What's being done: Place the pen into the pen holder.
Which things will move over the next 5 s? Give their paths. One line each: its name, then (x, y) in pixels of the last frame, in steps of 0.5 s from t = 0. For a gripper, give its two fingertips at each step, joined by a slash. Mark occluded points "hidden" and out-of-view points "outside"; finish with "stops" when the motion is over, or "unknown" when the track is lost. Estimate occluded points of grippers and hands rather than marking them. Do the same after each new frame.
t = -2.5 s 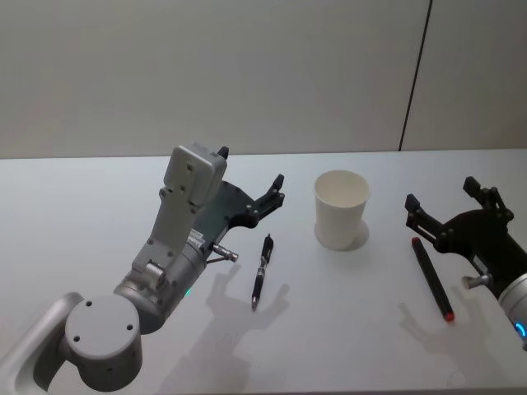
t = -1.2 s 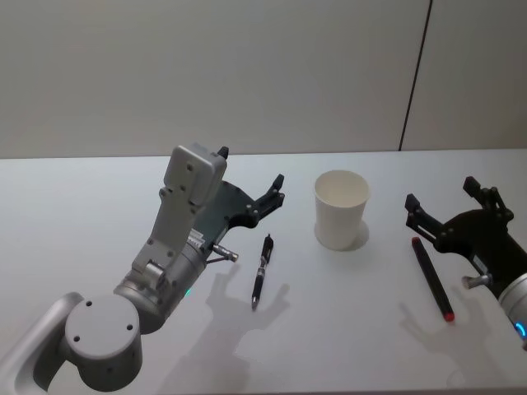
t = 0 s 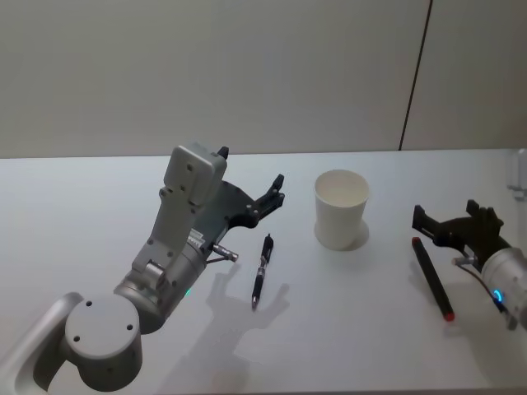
black marker with red ends: (432, 279) (432, 279) (432, 279) (432, 279) (432, 279) (432, 275) (433, 253) (438, 215) (438, 166) (416, 115) (367, 105)
robot's right gripper: (417, 211)/(467, 205) (418, 240)/(468, 236) (421, 258)/(470, 255) (418, 271)/(466, 267) (421, 275)/(448, 272) (427, 277)/(436, 276) (429, 255)/(438, 254) (434, 216)/(444, 215) (433, 168)/(443, 167) (410, 122)/(420, 120) (361, 108)/(370, 104)

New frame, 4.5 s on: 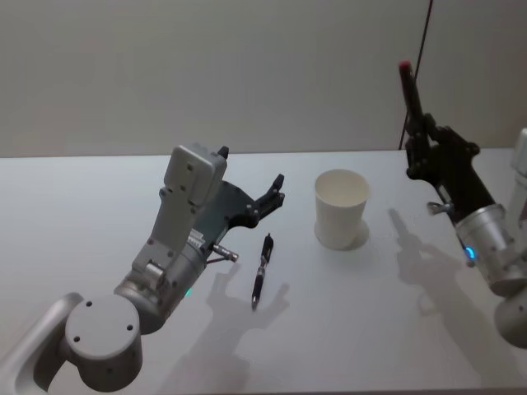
black marker with red ends: (416, 115) (367, 105) (336, 111) (327, 122) (331, 130) (330, 158) (327, 195) stops
robot's right gripper: (410, 122)/(420, 120) (361, 108)/(370, 104) (330, 117)/(338, 113) (322, 128)/(330, 123) (328, 136)/(336, 131) (327, 140)/(340, 133) (311, 146)/(344, 128) (306, 143)/(348, 122) (312, 116)/(356, 98) (326, 92)/(372, 79) (353, 89)/(402, 80)

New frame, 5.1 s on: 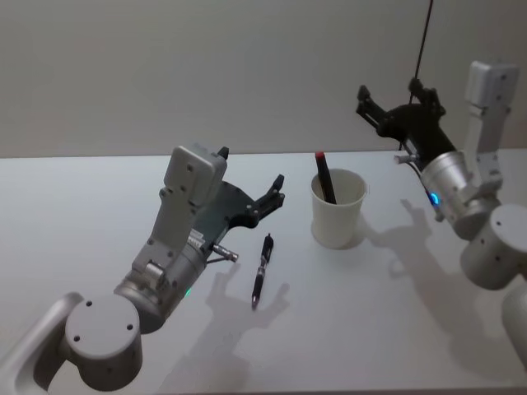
robot's left gripper: (224, 153)/(276, 180) (224, 153)/(276, 180) (224, 153)/(276, 180) (224, 153)/(276, 180) (218, 165)/(268, 188) (211, 186)/(258, 203) (214, 210)/(259, 225) (222, 234)/(265, 250) (227, 254)/(269, 270) (227, 269)/(267, 285) (229, 277)/(261, 290)
robot's right gripper: (361, 93)/(409, 84) (398, 114)/(450, 109) (424, 132)/(477, 128) (438, 145)/(493, 142) (443, 150)/(497, 147) stops

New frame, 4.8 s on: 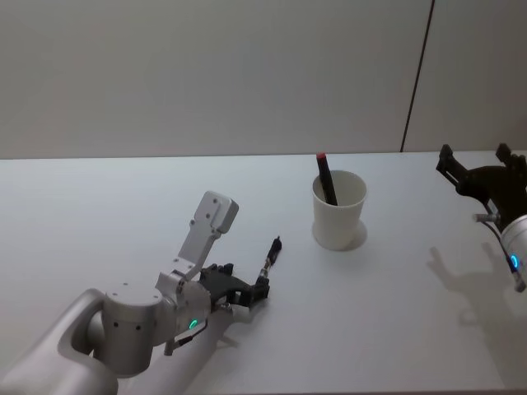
black and silver ballpoint pen: (264, 272) (266, 274) (267, 272) (271, 264) (264, 244) (232, 202) (227, 161) (245, 132) (277, 116) (309, 110) (321, 111)
robot's left gripper: (230, 274)/(263, 288) (230, 279)/(260, 292) (247, 278)/(264, 288) (262, 277)/(267, 281) (251, 254)/(257, 257) (215, 216)/(222, 219) (207, 179)/(215, 183) (226, 152)/(234, 156) (257, 135)/(264, 141) (290, 131)/(297, 138) (310, 131)/(316, 139)
robot's right gripper: (444, 151)/(499, 149) (444, 151)/(499, 149) (444, 151)/(499, 149) (444, 151)/(499, 149) (444, 151)/(499, 149) (444, 151)/(499, 149) (444, 151)/(499, 149) (444, 151)/(499, 149) (444, 151)/(499, 149) (444, 151)/(499, 149) (432, 146)/(485, 142)

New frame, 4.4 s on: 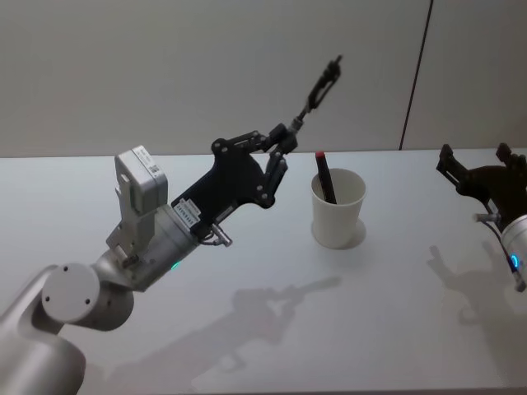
black and silver ballpoint pen: (306, 110) (318, 111) (330, 111) (343, 112) (343, 112) (343, 112) (343, 112) (343, 112) (343, 112) (341, 111) (344, 108)
robot's left gripper: (283, 131)/(290, 138) (308, 131)/(314, 139) (315, 131)/(320, 139) (317, 131)/(322, 140) (317, 131)/(323, 140) (317, 131)/(323, 140) (317, 131)/(323, 140) (317, 131)/(323, 140) (317, 131)/(323, 140) (317, 131)/(323, 140) (312, 116)/(336, 151)
robot's right gripper: (444, 151)/(499, 149) (436, 148)/(490, 144) (421, 139)/(471, 131) (415, 128)/(457, 116) (404, 123)/(438, 106) (385, 116)/(418, 96) (360, 100)/(399, 84) (333, 87)/(372, 77) (326, 78)/(346, 75) (334, 75)/(341, 74) (337, 72)/(344, 71)

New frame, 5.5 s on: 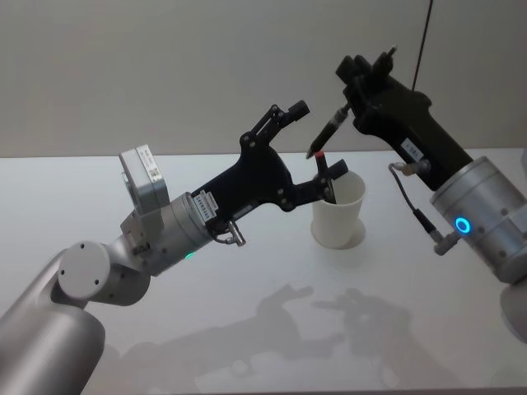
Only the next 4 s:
black and silver ballpoint pen: (351, 103) (385, 90) (432, 81) (411, 101) (390, 121) (371, 148) (355, 184) (351, 196) (350, 202)
robot's right gripper: (345, 66)/(352, 65) (382, 53)/(389, 52) (430, 46)/(438, 45) (428, 68)/(436, 68) (388, 97)/(395, 96) (365, 108)/(372, 107) (351, 116)/(366, 113) (336, 119)/(373, 113) (329, 121)/(378, 114)

